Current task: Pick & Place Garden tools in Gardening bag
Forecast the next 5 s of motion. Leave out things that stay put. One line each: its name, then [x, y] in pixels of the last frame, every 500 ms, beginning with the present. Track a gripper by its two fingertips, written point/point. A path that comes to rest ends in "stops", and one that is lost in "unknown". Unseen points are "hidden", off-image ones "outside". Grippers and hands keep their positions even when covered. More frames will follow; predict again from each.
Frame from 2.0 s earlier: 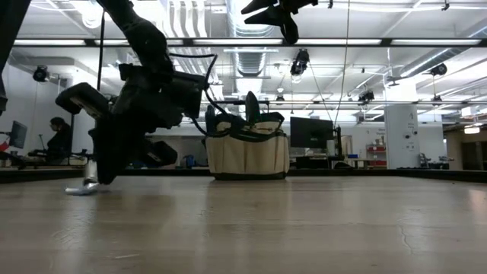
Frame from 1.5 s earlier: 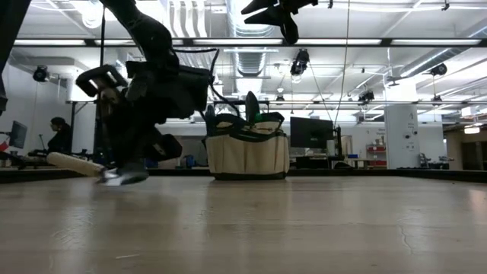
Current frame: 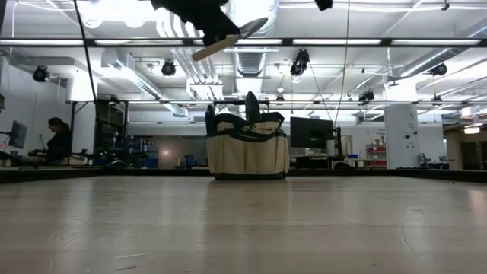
garden trowel with wooden handle: [231, 40] [239, 17] [240, 12] [244, 17] [249, 28] [262, 48] [279, 75] [276, 89] [269, 106] [266, 122] [269, 125]
robot's left gripper: [236, 31]/[236, 31] [243, 7]/[243, 7] outside outside [244, 1]/[244, 0] [242, 13]/[241, 5] [242, 13]/[241, 5] [240, 16]/[240, 8] [240, 16]/[239, 9] [239, 21]/[238, 13] [238, 23]/[238, 15]
robot's right gripper: outside outside outside/[267, 1] outside outside [281, 25]/[281, 25] [296, 45]/[296, 45] [284, 65]/[284, 65] [276, 80]/[276, 80] [267, 102]/[267, 102] [264, 85]/[269, 86]

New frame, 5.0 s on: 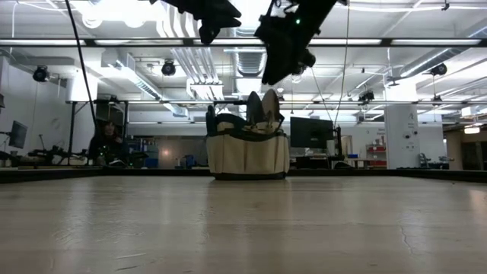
robot's left gripper: [238, 23]/[238, 15] [241, 10]/[241, 9] [220, 10]/[220, 10] [173, 22]/[173, 21] [154, 34]/[154, 33] [143, 38]/[143, 37] [130, 36]/[130, 35] [125, 46]/[125, 45] [127, 61]/[127, 60] [127, 71]/[127, 70] [127, 71]/[127, 70]
robot's right gripper: [264, 85]/[269, 86] [259, 34]/[259, 35] outside [288, 13]/[288, 13] [316, 25]/[316, 25] [345, 28]/[345, 28] [368, 26]/[368, 26] [384, 40]/[384, 40] [377, 69]/[377, 69] stops

